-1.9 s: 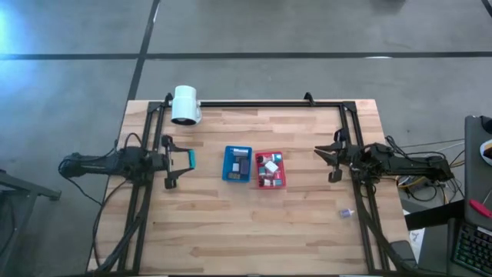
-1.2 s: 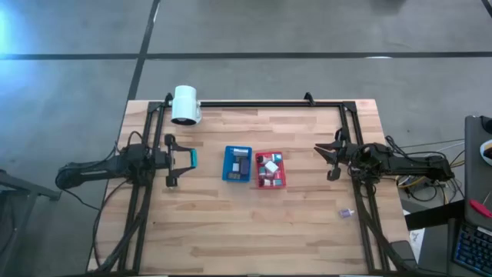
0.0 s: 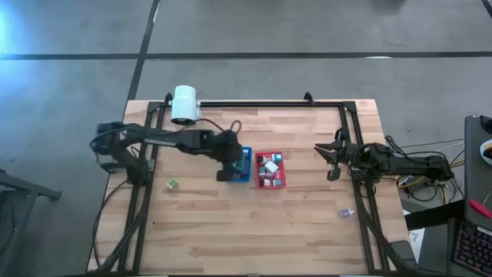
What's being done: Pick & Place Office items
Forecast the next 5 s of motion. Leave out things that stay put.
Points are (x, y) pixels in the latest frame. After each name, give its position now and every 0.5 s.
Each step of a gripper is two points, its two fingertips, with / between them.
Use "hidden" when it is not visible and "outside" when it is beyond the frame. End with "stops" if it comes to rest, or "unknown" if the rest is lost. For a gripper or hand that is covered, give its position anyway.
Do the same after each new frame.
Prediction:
robot's left gripper: (241, 155)/(239, 169) (239, 163)/(237, 175) (239, 160)/(236, 177) (234, 154)/(231, 165) (209, 154)/(209, 155) (199, 155)/(199, 155) (199, 158)/(199, 158) (200, 160)/(200, 161) (196, 154)/(196, 155) (185, 153)/(186, 153) (178, 169)/(181, 173)

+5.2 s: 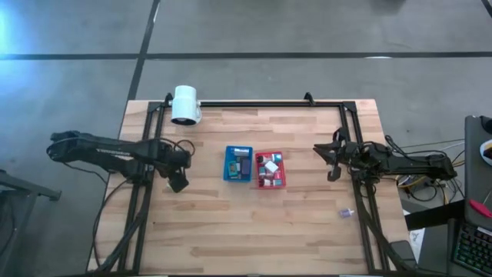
small green bottle: (172, 185) (172, 185) (172, 185) hidden (208, 173) (202, 168) (194, 160) (200, 154) (205, 149) (225, 152) (268, 168)
robot's left gripper: (174, 173)/(179, 180) (169, 178)/(177, 189) (171, 181)/(177, 190) (179, 183)/(181, 188) (211, 177)/(210, 183) (204, 163)/(203, 170) (198, 159)/(198, 166) (198, 160)/(198, 167) (196, 147)/(197, 155) (232, 145)/(233, 153) (269, 166)/(269, 173)

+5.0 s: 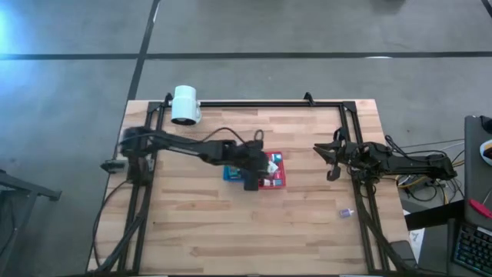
robot's left gripper: (269, 166)/(269, 173) (272, 173)/(271, 179) (273, 166)/(271, 183) (254, 149)/(252, 167) (207, 146)/(208, 147) (197, 145)/(197, 145) (197, 151)/(197, 151) stops
robot's right gripper: (314, 148)/(314, 146) (313, 148)/(314, 146) (313, 148)/(314, 146) (312, 148)/(313, 147) (313, 148)/(313, 146) (313, 148)/(313, 146) (313, 148)/(313, 146) (311, 148)/(312, 146) (304, 159)/(304, 157) (321, 180)/(321, 179) (339, 207)/(338, 202)

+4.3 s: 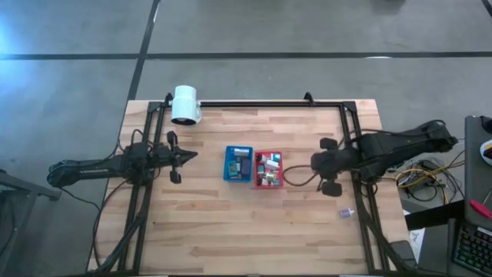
small purple bottle: (346, 213) hidden hidden hidden hidden hidden (321, 187) (319, 179) (320, 167) (308, 156) (282, 160)
robot's right gripper: (315, 173)/(314, 171) (334, 195)/(334, 193) (343, 219)/(340, 209) (343, 222)/(340, 210) (347, 222)/(345, 212) (334, 218)/(332, 212) (318, 191)/(316, 185) (317, 182)/(316, 176) (318, 173)/(317, 167) (308, 160)/(309, 154) (281, 155)/(281, 149)

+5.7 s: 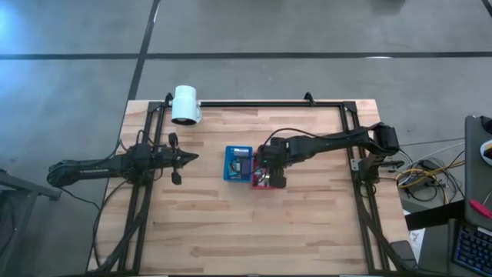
robot's right gripper: (270, 169)/(271, 163) (266, 170)/(266, 159) (275, 153)/(276, 141) (308, 152)/(308, 150) (311, 157)/(311, 157) stops

